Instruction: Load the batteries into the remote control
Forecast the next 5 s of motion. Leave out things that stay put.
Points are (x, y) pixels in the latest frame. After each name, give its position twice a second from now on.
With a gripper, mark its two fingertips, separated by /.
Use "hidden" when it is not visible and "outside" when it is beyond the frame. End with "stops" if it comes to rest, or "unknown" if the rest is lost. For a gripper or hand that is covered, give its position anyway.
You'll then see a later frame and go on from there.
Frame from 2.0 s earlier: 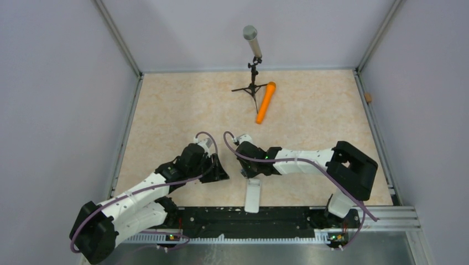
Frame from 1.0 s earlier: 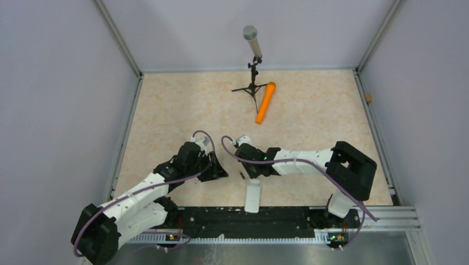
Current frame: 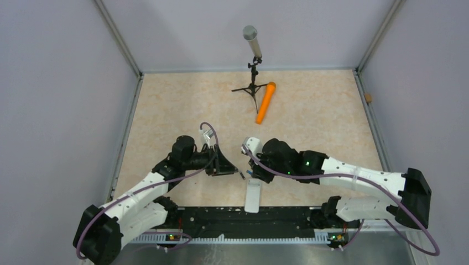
robot's left gripper: (234, 171)/(238, 169) (237, 171)/(239, 170) (238, 172)/(239, 171) (239, 173)/(239, 172) (239, 173)/(239, 173) (240, 171)/(240, 171) (240, 171)/(240, 171) (240, 172)/(240, 172) (231, 168)/(236, 166) (223, 170)/(232, 167) (219, 172)/(231, 169)
robot's right gripper: (252, 174)/(253, 174) (248, 177)/(249, 177) (242, 175)/(242, 174) (242, 175)/(242, 175) (243, 177)/(244, 172) (248, 182)/(249, 175) (244, 178)/(245, 173) (245, 175)/(245, 174) (257, 178)/(257, 177) (261, 180)/(261, 180) (260, 181)/(260, 180)

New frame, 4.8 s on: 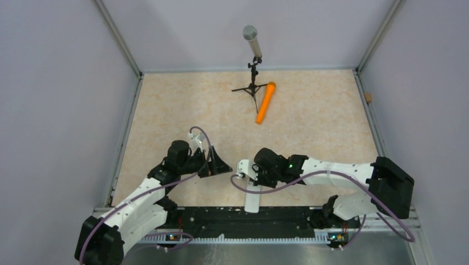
robot's left gripper: (220, 171)/(231, 168) (219, 173)/(231, 170) (219, 172)/(230, 169) (218, 172)/(230, 169) (218, 172)/(230, 169) (219, 175)/(230, 172) (227, 181)/(237, 179) (235, 181)/(243, 179) (242, 179)/(249, 177) (247, 180)/(251, 179) (248, 180)/(251, 180)
robot's right gripper: (261, 182)/(261, 181) (258, 180)/(258, 180) (258, 181)/(258, 181) (257, 181)/(257, 180) (256, 181)/(256, 178) (255, 174)/(256, 171) (258, 174)/(260, 171) (260, 174)/(265, 173) (259, 176)/(263, 175) (257, 177)/(261, 176) (258, 179)/(260, 178)

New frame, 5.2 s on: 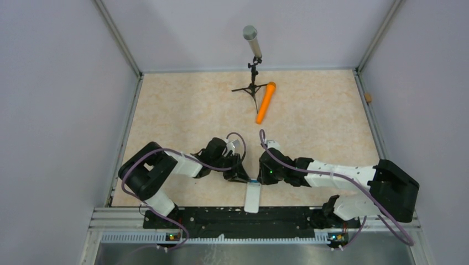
blue battery: (254, 181) (254, 182) (254, 182) (254, 182) (255, 183) (254, 183) (254, 183) (254, 185) (255, 189) stops
robot's left gripper: (249, 181)/(251, 180) (249, 181)/(250, 180) (249, 181)/(250, 180) (250, 180)/(251, 180) (246, 181)/(248, 181) (240, 185)/(244, 185) stops
robot's right gripper: (258, 179)/(260, 179) (258, 180)/(259, 180) (256, 180)/(257, 180) (257, 178)/(257, 178) (256, 177)/(261, 175) (257, 183)/(262, 179) (255, 183)/(261, 179) (255, 186)/(260, 182) (256, 191)/(261, 188) stops

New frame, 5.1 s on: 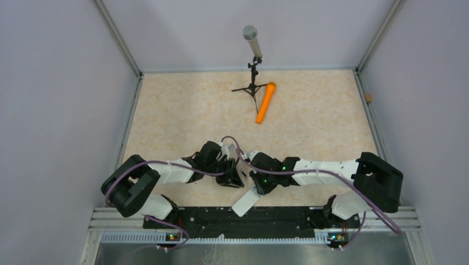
robot's left gripper: (240, 186)/(244, 185) (240, 186)/(244, 185) (240, 186)/(244, 185) (240, 186)/(243, 186) (239, 187)/(243, 186) (240, 186)/(243, 186) (239, 187)/(243, 186) (239, 187)/(243, 186) (238, 187)/(242, 187) (231, 180)/(236, 180) (224, 175)/(231, 175)
robot's right gripper: (259, 191)/(261, 190) (257, 192)/(259, 190) (257, 192)/(262, 189) (257, 186)/(257, 186) (257, 193)/(258, 193) (257, 195)/(257, 195) (257, 189)/(257, 189) (257, 191)/(258, 190) (258, 190)/(258, 190) (257, 197)/(258, 196) (254, 212)/(254, 212)

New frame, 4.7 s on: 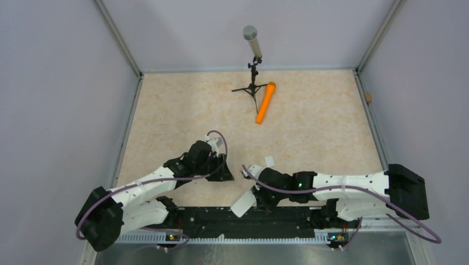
white remote control: (246, 201) (246, 201) (246, 201) (245, 202) (245, 195) (247, 189) stops
robot's left gripper: (227, 178)/(233, 178) (219, 171)/(228, 171) (214, 169)/(227, 169) (212, 169)/(226, 169) (210, 169)/(225, 168) (208, 168)/(223, 166) (208, 169)/(223, 167) (208, 169)/(223, 168) (208, 169)/(223, 167) (210, 169)/(225, 167) (212, 169)/(227, 168)
robot's right gripper: (257, 208)/(257, 207) (250, 213)/(250, 212) (247, 213)/(247, 213) (239, 210)/(239, 209) (236, 197)/(236, 197) (234, 186)/(235, 186) (237, 168)/(241, 165) (241, 169)/(246, 165) (240, 170)/(245, 167) (247, 168)/(249, 166) (258, 169)/(262, 167)

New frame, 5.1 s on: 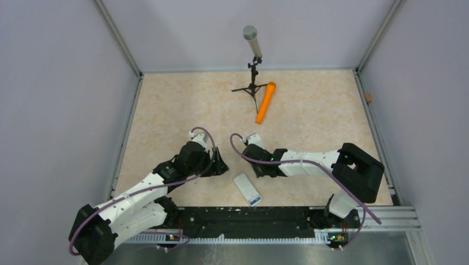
robot's left gripper: (213, 169)/(227, 168) (214, 170)/(229, 168) (216, 171)/(231, 169) (220, 176)/(233, 175) (224, 186)/(236, 184) (232, 193)/(244, 190) (239, 191)/(249, 187) (246, 183)/(256, 181) (232, 177)/(244, 175) (213, 178)/(226, 176) (210, 179)/(223, 175)
robot's right gripper: (258, 169)/(263, 167) (264, 172)/(268, 169) (266, 177)/(271, 175) (262, 181)/(267, 177) (259, 181)/(264, 176) (262, 182)/(266, 178) (267, 184)/(267, 184) (268, 184)/(268, 183) (263, 193)/(263, 192) (254, 192)/(254, 192) (254, 198)/(254, 198)

